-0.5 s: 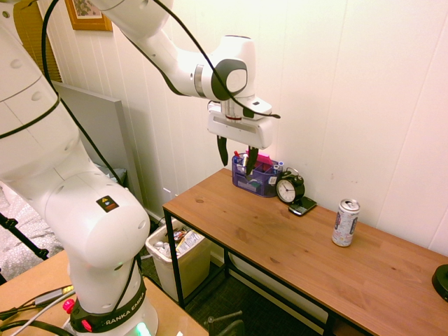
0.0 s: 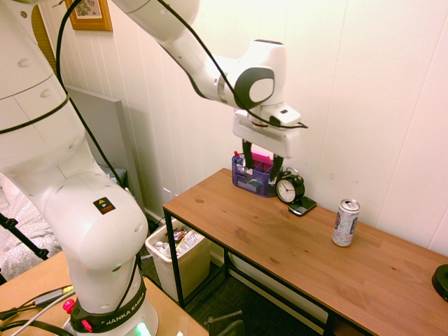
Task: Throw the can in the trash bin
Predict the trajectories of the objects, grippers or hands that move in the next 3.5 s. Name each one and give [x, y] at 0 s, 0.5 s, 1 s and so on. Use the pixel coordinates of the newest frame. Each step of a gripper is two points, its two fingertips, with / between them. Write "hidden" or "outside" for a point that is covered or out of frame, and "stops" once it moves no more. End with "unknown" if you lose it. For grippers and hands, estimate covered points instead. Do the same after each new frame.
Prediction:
white patterned drink can: [345, 223] [345, 223] [345, 223] [345, 223] [346, 223] [304, 187] [207, 160] [182, 161]
robot gripper: [250, 172]/[271, 183] [280, 182]/[301, 195] [310, 192]/[330, 207] [336, 202]/[355, 217] [344, 209]/[356, 220] [300, 175]/[313, 183] [200, 150]/[213, 153] [175, 151]/[188, 154]

